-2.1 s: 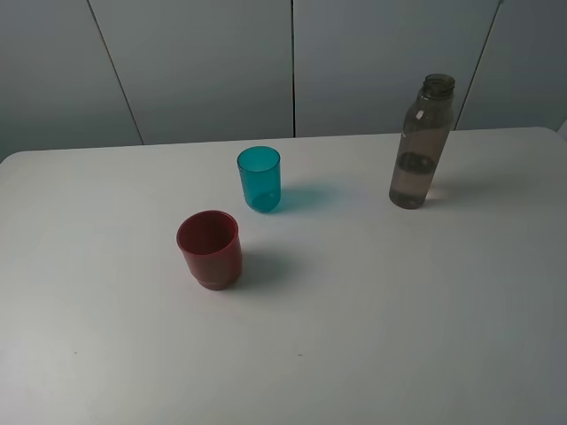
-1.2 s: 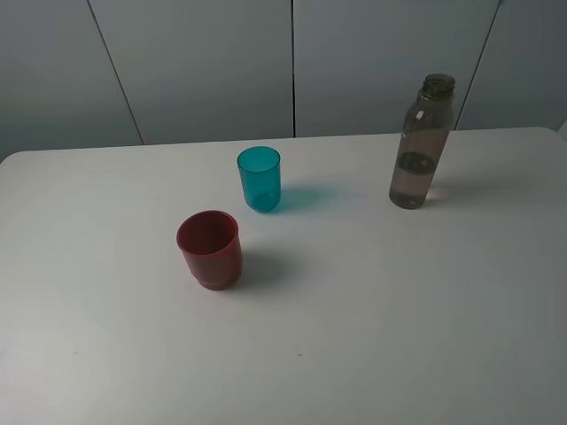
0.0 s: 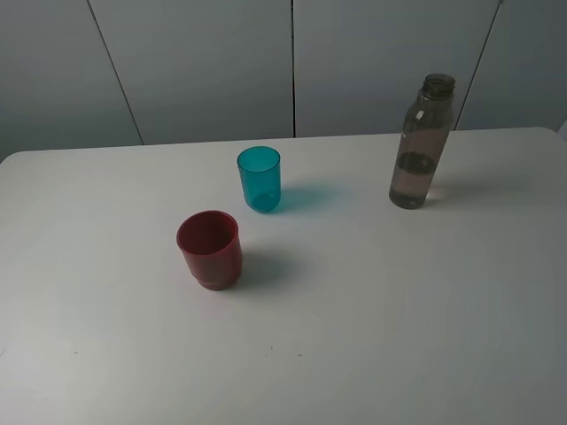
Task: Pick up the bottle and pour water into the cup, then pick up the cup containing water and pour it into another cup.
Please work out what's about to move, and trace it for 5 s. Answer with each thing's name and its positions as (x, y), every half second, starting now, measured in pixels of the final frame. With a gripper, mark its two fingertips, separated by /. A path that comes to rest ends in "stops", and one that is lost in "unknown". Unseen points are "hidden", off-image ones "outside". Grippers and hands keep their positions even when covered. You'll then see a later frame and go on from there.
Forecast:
black robot gripper: outside outside outside (426, 146)/(455, 127) (410, 183)/(433, 163) (404, 178)/(439, 163) (391, 172)/(432, 158) (383, 166)/(430, 154) (383, 161)/(433, 151) (382, 154)/(434, 145) (389, 150)/(435, 143)

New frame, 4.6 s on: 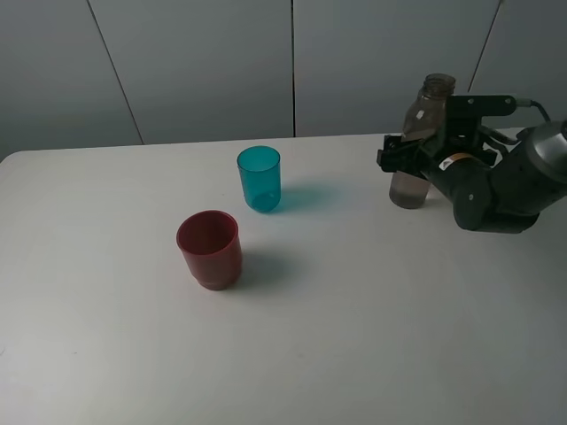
smoky transparent bottle: (421, 144) (422, 141) (404, 113) (351, 74) (322, 90) (318, 97) (320, 102) (322, 107) (324, 110) (321, 109) (318, 107)
black robot gripper: (382, 151)/(434, 143) (391, 149)/(434, 142) (373, 123)/(416, 113) (323, 89)/(363, 72) (298, 107)/(336, 82) (300, 115)/(330, 84) (306, 122)/(328, 84) (313, 129)/(325, 87) (319, 134)/(321, 88) (321, 132)/(313, 87) (322, 130)/(310, 87)

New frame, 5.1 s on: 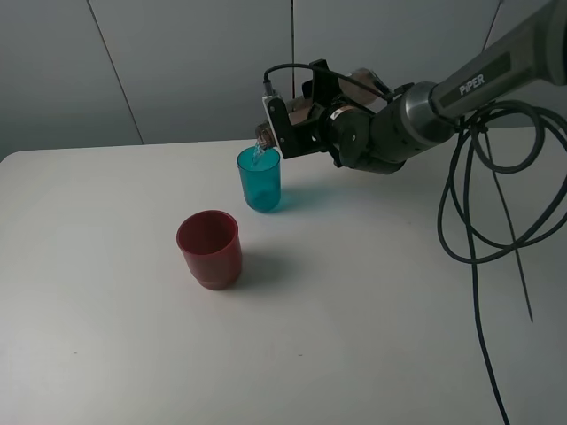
smoky transparent bottle: (318, 107) (318, 106) (317, 103) (315, 101) (313, 97) (309, 95) (306, 93) (305, 95) (304, 97) (325, 99) (360, 101)
black robot gripper: (322, 130)/(309, 88) (322, 129)/(309, 87) (322, 126)/(308, 84) (322, 124)/(306, 83) (322, 119)/(302, 80) (319, 115)/(296, 80) (317, 113)/(291, 79) (314, 117)/(293, 79) (311, 120)/(295, 79) (324, 120)/(321, 84) (346, 117)/(364, 94)

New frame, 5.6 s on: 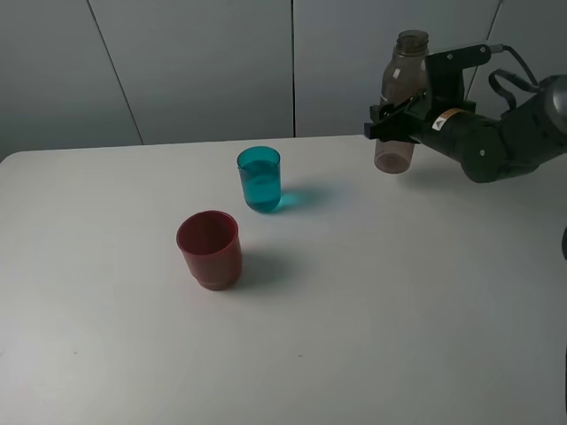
smoky transparent bottle: (402, 104) (399, 113) (399, 119) (401, 122) stops
black robot gripper: (373, 114)/(415, 105) (372, 122)/(413, 113) (371, 127)/(412, 118) (368, 133)/(413, 122) (366, 143)/(414, 130) (370, 165)/(413, 148) (369, 185)/(408, 164) (322, 189)/(369, 159) (283, 192)/(332, 158) (265, 195)/(311, 161) (253, 198)/(297, 164)

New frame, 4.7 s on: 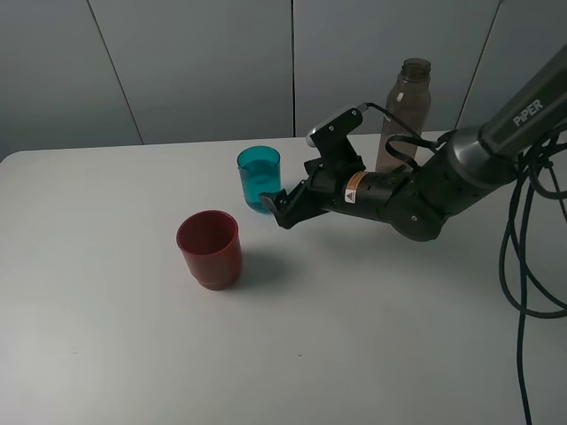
black robot gripper: (260, 197)/(306, 163) (249, 198)/(293, 165) (243, 198)/(286, 165) (240, 194)/(282, 161) (238, 194)/(281, 162) (237, 202)/(280, 168) (234, 198)/(277, 165) (231, 193)/(275, 162) (231, 192)/(274, 161) stops

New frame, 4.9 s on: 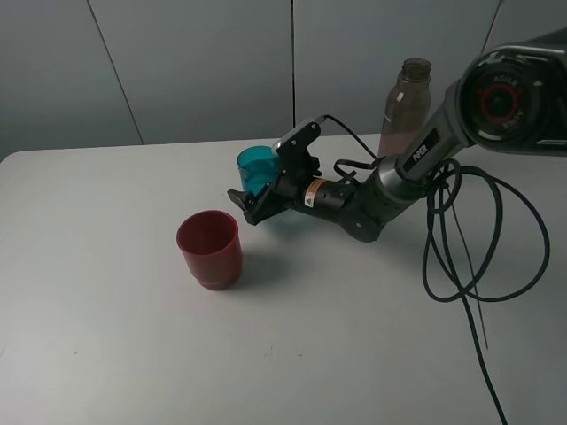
teal transparent cup: (260, 179) (259, 178) (256, 177) (252, 172) (250, 163) (248, 154) (243, 151) (235, 158) (227, 164) (221, 168) (220, 167)
black robot gripper: (228, 191)/(271, 160) (223, 193)/(267, 162) (224, 191)/(264, 163) (228, 186)/(259, 162) (225, 181)/(257, 153) (223, 176)/(254, 145) (221, 175)/(248, 139) (221, 180)/(235, 137) (221, 185)/(223, 135) (224, 188)/(214, 133) (230, 186)/(209, 130)

